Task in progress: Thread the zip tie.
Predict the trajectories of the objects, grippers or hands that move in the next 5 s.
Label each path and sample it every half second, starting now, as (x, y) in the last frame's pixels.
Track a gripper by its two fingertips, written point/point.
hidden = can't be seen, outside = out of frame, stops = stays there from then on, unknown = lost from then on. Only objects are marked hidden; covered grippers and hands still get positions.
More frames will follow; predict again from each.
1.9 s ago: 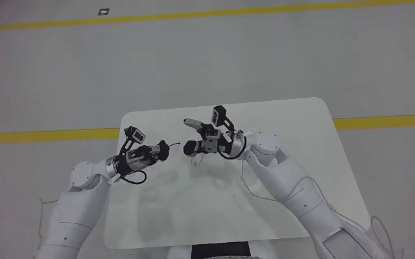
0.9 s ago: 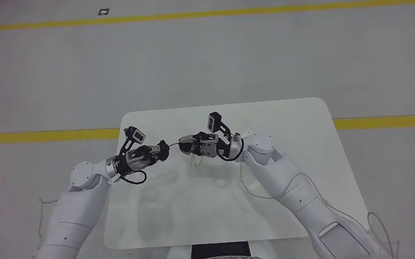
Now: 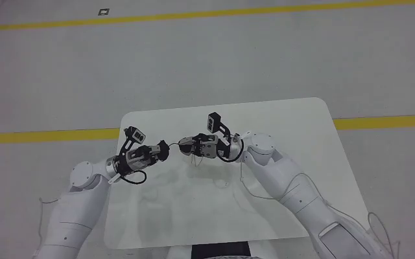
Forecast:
robot's left gripper: (169, 147)/(168, 147) (172, 152)/(163, 142) (175, 156)/(158, 139) (177, 155)/(161, 137) (177, 154)/(163, 139) (175, 147)/(175, 147) (175, 148)/(174, 147) (176, 149)/(173, 145) (176, 149)/(174, 146) (176, 149)/(175, 147) (176, 149)/(176, 148)

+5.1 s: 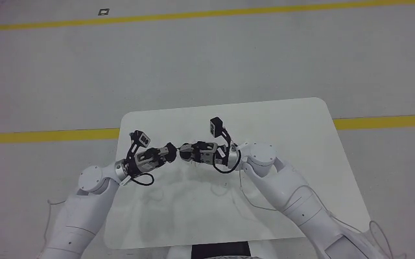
black zip tie: (166, 150) (161, 150) (148, 145) (134, 139) stops
robot's left gripper: (176, 149)/(176, 148) (171, 148)/(171, 147) (154, 138)/(153, 138) (143, 134)/(143, 134) stops
robot's right gripper: (179, 149)/(179, 149) (187, 135)/(189, 154) (189, 131)/(192, 157) (189, 131)/(192, 157) (172, 146)/(194, 161) (170, 143)/(196, 153) (169, 144)/(196, 154) (169, 144)/(197, 153) (171, 144)/(199, 152) (171, 145)/(200, 151) (177, 149)/(195, 151)

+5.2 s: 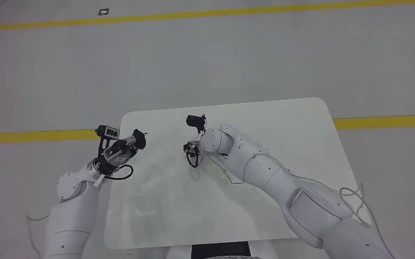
black zip tie: (134, 139) (134, 139) (134, 139) (134, 139) (134, 139) (134, 139) (134, 139) (134, 139) (140, 139) (147, 139) (151, 137)
black zip tie: (194, 155) (194, 155) (194, 155) (193, 155) (192, 154) (192, 151) (194, 150) (190, 142) (180, 131) (170, 119) (166, 112)
robot's left gripper: (143, 134)/(143, 134) (143, 134)/(143, 134) (143, 134)/(143, 134) (143, 134)/(143, 134) (143, 134)/(143, 134) (143, 134)/(143, 134) (143, 134)/(143, 134) (143, 134)/(143, 134) (143, 134)/(143, 134) (151, 133)/(151, 133) (159, 131)/(159, 131)
robot's right gripper: (183, 150)/(190, 151) (186, 151)/(192, 151) (188, 152)/(193, 152) (187, 152)/(192, 152) (191, 152)/(191, 152) (192, 148)/(192, 148) (194, 147)/(194, 147) (192, 145)/(192, 145) (172, 125)/(172, 125) (169, 114)/(170, 114) (165, 112)/(165, 112)

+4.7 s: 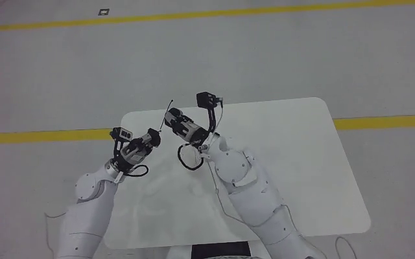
black zip tie: (165, 115) (168, 112) (166, 115) (167, 115) (166, 115) (167, 114) (166, 115) (166, 116) (165, 118) (164, 121) (163, 123)
robot's right gripper: (166, 114)/(166, 114) (168, 111)/(168, 111) (166, 115)/(167, 115) (167, 114)/(167, 114) (167, 114)/(167, 114) (167, 114)/(167, 114) (165, 115)/(166, 115) (166, 116)/(166, 115) (163, 118)/(163, 118) (164, 121)/(164, 121) (164, 123)/(164, 123)

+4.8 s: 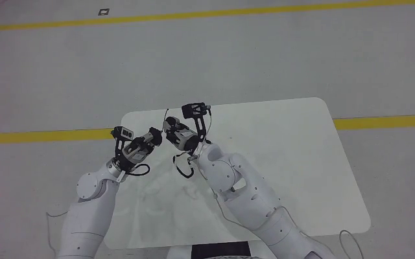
black zip tie: (151, 137) (151, 137) (151, 137) (148, 136) (141, 132) (144, 131) (147, 130) stops
black zip tie: (163, 122) (163, 124) (162, 126) (158, 124) (150, 118) (152, 116) stops
robot's left gripper: (159, 131)/(159, 131) (159, 131)/(159, 131) (159, 131)/(159, 131) (159, 131)/(159, 131) (148, 128)/(147, 128) (149, 126)/(148, 126) (154, 124)/(154, 124) stops
robot's right gripper: (164, 122)/(164, 122) (164, 124)/(164, 124) (166, 123)/(166, 123) (159, 130)/(189, 122) (160, 139)/(194, 114) (162, 142)/(193, 112) (158, 142)/(188, 111) (156, 140)/(183, 111) (158, 131)/(168, 120) (156, 129)/(164, 120) (159, 124)/(159, 123)

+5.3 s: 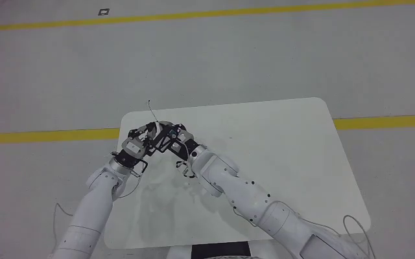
black zip tie: (148, 129) (148, 129) (148, 129) (148, 129) (148, 129) (149, 129) (149, 129) (151, 128) (152, 127) (157, 125) (160, 124)
black zip tie: (154, 115) (158, 120) (162, 121) (165, 122) (168, 122) (170, 123) (170, 125) (172, 127) (174, 124) (175, 121) (175, 119)
robot's left gripper: (155, 123)/(155, 123) (155, 123)/(155, 123) (155, 123)/(155, 123) (155, 123)/(155, 123) (155, 123)/(155, 123) (155, 123)/(155, 123) (155, 123)/(155, 123) (155, 123)/(155, 123) (155, 123)/(155, 123) (158, 125)/(152, 120) (169, 140)/(135, 114)
robot's right gripper: (160, 123)/(161, 123) (168, 122)/(168, 122) (172, 122)/(172, 122) (174, 124)/(175, 124) (178, 124)/(179, 123) (180, 124)/(180, 123) (179, 128)/(180, 127) (181, 131)/(181, 131) (183, 126)/(184, 125) stops

